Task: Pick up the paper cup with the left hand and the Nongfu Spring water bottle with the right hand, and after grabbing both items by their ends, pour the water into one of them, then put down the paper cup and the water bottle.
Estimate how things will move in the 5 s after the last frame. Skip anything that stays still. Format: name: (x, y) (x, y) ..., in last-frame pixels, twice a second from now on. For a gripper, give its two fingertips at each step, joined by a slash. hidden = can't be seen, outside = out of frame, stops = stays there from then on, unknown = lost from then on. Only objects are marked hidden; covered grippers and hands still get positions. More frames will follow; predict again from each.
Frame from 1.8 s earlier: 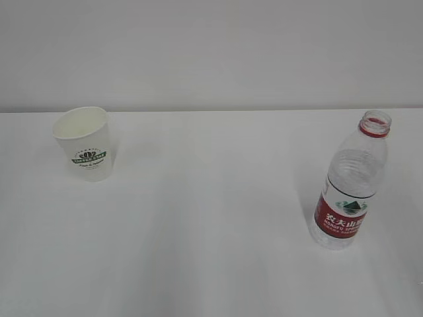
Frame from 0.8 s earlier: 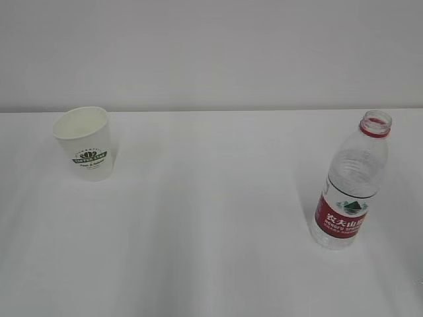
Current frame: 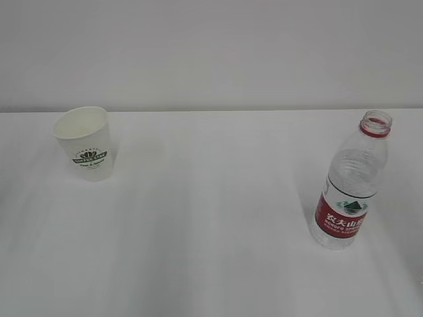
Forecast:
robot's left gripper: outside outside outside/(6, 143) (14, 154)/(38, 159) (29, 164)/(52, 169) (31, 162)/(54, 168) (27, 202)/(49, 209) (43, 210)/(63, 220) stops
robot's right gripper: outside outside outside (403, 147)/outside (381, 169)/(418, 158) (380, 195)/(416, 185) (384, 206)/(421, 195) (372, 224)/(407, 213) (361, 221)/(394, 210) (352, 237)/(384, 227) (350, 241)/(386, 231)

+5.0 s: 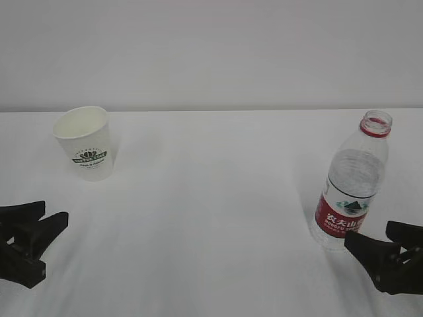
clear water bottle with red label: (350, 183) (350, 183) (350, 183) (350, 183) (350, 183) (351, 182) (354, 180) (358, 177) (382, 175) (408, 175) (417, 178)
robot's left gripper: (44, 211)/(63, 220) (44, 211)/(64, 220) (20, 204)/(55, 214) (12, 202)/(51, 211) stops
robot's right gripper: (350, 241)/(386, 231) (338, 225)/(373, 214) (333, 218)/(367, 207) (325, 219)/(356, 207) (320, 211)/(351, 198) (319, 206)/(349, 193) (323, 205)/(344, 196) (325, 203)/(346, 195) (338, 194)/(361, 189) (382, 195)/(410, 194) (396, 198)/outside

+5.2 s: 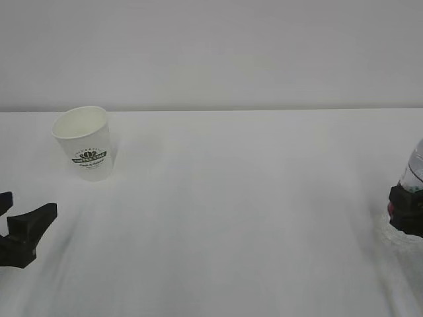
clear water bottle with red label: (420, 180) (418, 161) (413, 142) (405, 121) (410, 111) (414, 132) (419, 159) (421, 172) stops
robot's left gripper: (13, 202)/(50, 211) (13, 202)/(50, 211) (13, 202)/(50, 211) (13, 202)/(50, 210) (12, 202)/(49, 210) (12, 202)/(49, 210) (13, 202)/(50, 210) (13, 202)/(50, 210) (18, 182)/(56, 190) (59, 164)/(96, 174) (74, 165)/(109, 170)
robot's right gripper: (396, 196)/outside (392, 177)/(421, 178) (387, 158)/(415, 159) (378, 137)/(405, 137) (384, 122)/(413, 120) (394, 134)/outside (401, 161)/outside (405, 177)/outside stops

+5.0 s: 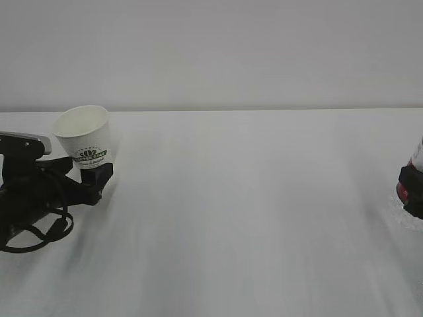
white paper cup with green logo: (86, 142) (86, 142) (89, 141) (92, 139) (93, 139) (95, 138) (104, 139) (118, 141) (134, 142) (165, 160) (209, 184)
robot's left gripper: (72, 164)/(108, 169) (67, 160)/(104, 163) (74, 161)/(109, 163) (79, 149)/(114, 150) (86, 140)/(119, 140) (87, 138)/(119, 138) (100, 139)/(126, 140) (118, 138)/(142, 143) (133, 137)/(155, 145) (157, 154)/(175, 166) (216, 182)/(233, 201)

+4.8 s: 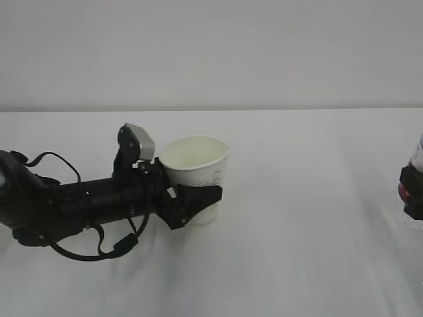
white paper cup with green logo: (196, 178) (238, 196) (288, 205) (295, 216) (295, 216) (300, 220) (311, 230) (316, 235) stops
clear water bottle with red label: (421, 171) (421, 171) (421, 171) (421, 171) (422, 172) (422, 178) (422, 184) (422, 187) hidden (422, 125) (422, 125)
robot's left gripper: (198, 173)/(215, 190) (242, 191)/(261, 214) (288, 198)/(308, 228) (295, 209)/(317, 240) (295, 210)/(317, 240) (299, 213)/(321, 244) (312, 225)/(333, 258) (315, 228)/(338, 263) (315, 228)/(338, 263) (316, 229)/(338, 264) (319, 229)/(341, 265)
robot's right gripper: (406, 175)/outside (406, 175)/outside (406, 175)/outside (405, 175)/outside (405, 174)/outside (422, 169)/outside outside outside outside outside outside

